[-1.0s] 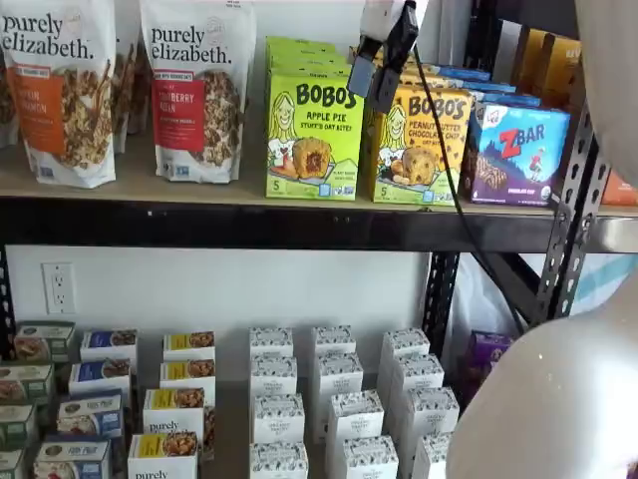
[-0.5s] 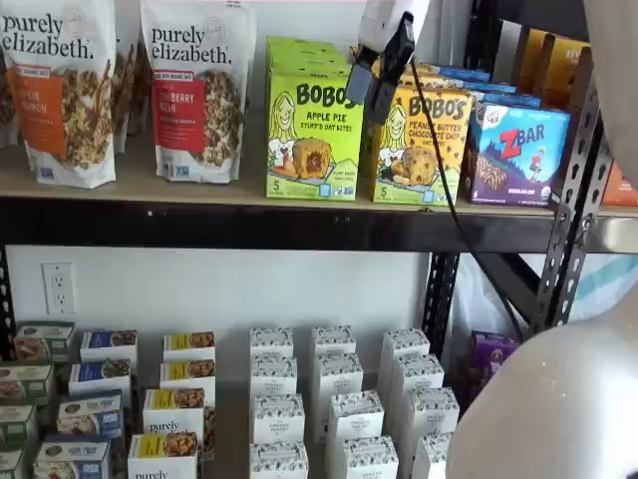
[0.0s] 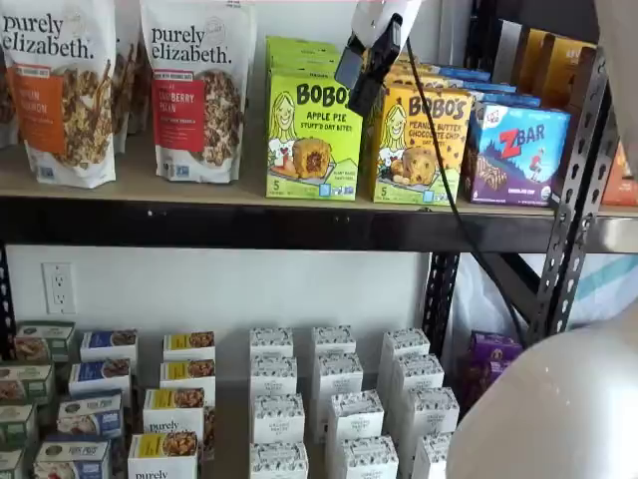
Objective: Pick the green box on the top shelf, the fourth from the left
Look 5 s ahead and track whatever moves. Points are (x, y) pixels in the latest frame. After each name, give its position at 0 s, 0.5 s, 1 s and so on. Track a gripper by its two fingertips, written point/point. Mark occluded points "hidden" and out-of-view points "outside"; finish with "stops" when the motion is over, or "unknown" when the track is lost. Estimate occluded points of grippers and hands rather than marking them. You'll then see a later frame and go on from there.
robot gripper: (358, 113)/(343, 85) (355, 105)/(342, 77) (352, 98)/(340, 69) (349, 91)/(339, 61) (354, 101)/(342, 73) (354, 109)/(344, 80) (351, 118)/(341, 87) (349, 123)/(339, 92) (347, 126)/(338, 95) (343, 126)/(338, 100) (342, 126)/(337, 104)

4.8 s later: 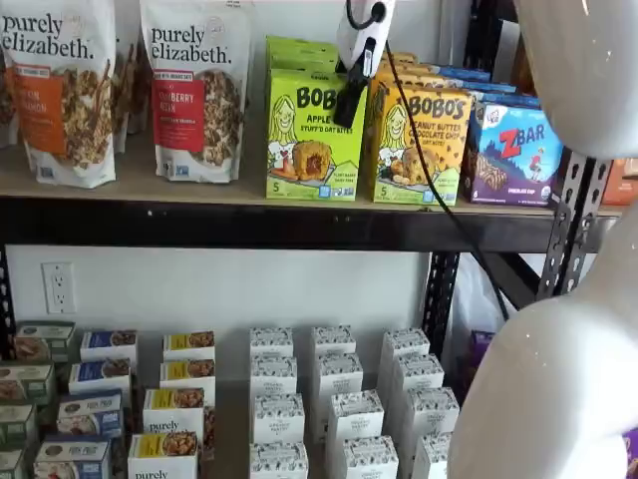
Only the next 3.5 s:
green Bobo's apple pie box: (314, 136) (314, 136) (314, 135) (314, 133) (316, 131) (330, 131) (344, 131) (355, 132)
robot gripper: (342, 126)/(337, 104) (342, 126)/(337, 105) (341, 125)/(337, 104) (341, 123)/(337, 103) (343, 119)/(339, 100) (358, 118)/(353, 99) (374, 117)/(367, 98) (386, 116)/(379, 97)

